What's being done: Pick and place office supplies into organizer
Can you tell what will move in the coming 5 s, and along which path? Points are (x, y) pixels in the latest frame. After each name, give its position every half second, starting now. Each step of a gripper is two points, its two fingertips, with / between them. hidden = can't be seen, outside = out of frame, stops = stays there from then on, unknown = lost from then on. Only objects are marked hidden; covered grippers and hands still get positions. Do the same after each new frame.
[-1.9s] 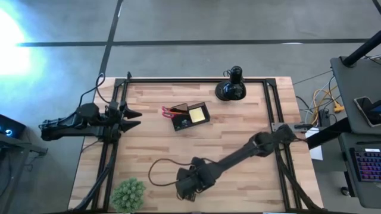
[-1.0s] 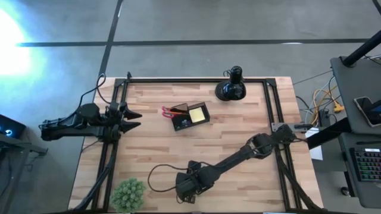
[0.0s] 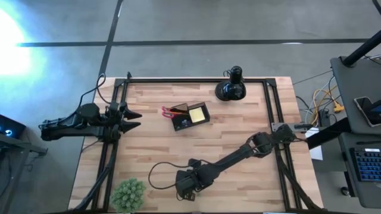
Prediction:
robot's right gripper: (186, 181)/(187, 179) (183, 165)/(184, 164) (184, 129)/(186, 128) (186, 122)/(188, 121) (183, 123)/(187, 120) (197, 172)/(203, 166) (196, 195)/(203, 192) (197, 198)/(204, 195) (200, 195)/(207, 192) (199, 194)/(206, 190) (207, 182)/(213, 178)

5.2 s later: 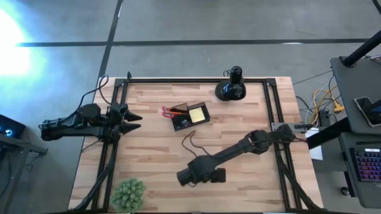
robot's right gripper: (205, 180)/(212, 179) (206, 175)/(213, 176) (206, 173)/(213, 174) (210, 176)/(213, 177) (208, 176)/(211, 176) (184, 142)/(185, 142) (181, 122)/(183, 122) (180, 121)/(186, 120) (187, 159)/(193, 156) (193, 195)/(192, 187) (195, 198)/(194, 190)

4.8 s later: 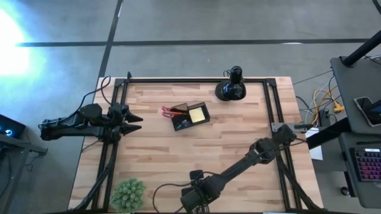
robot's left gripper: (143, 120)/(142, 127) (143, 120)/(142, 127) (143, 120)/(142, 127) (143, 120)/(142, 127) (143, 120)/(142, 127) (143, 120)/(141, 126) (143, 120)/(142, 127) (143, 120)/(142, 127) (143, 120)/(141, 125) (142, 118)/(139, 124) (138, 111)/(136, 120)
robot's right gripper: (195, 197)/(194, 190) (194, 197)/(193, 190) (195, 196)/(194, 192) (193, 170)/(194, 168) (187, 123)/(189, 122) (185, 123)/(187, 122) (182, 122)/(187, 119) (198, 131)/(203, 126) (203, 133)/(206, 129) (211, 138)/(210, 134) (238, 118)/(237, 114)

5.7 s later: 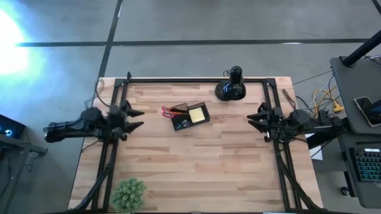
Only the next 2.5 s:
robot's left gripper: (141, 113)/(140, 121) (145, 109)/(146, 116) (146, 108)/(147, 113) stops
robot's right gripper: (247, 120)/(247, 116) (243, 123)/(242, 120) stops

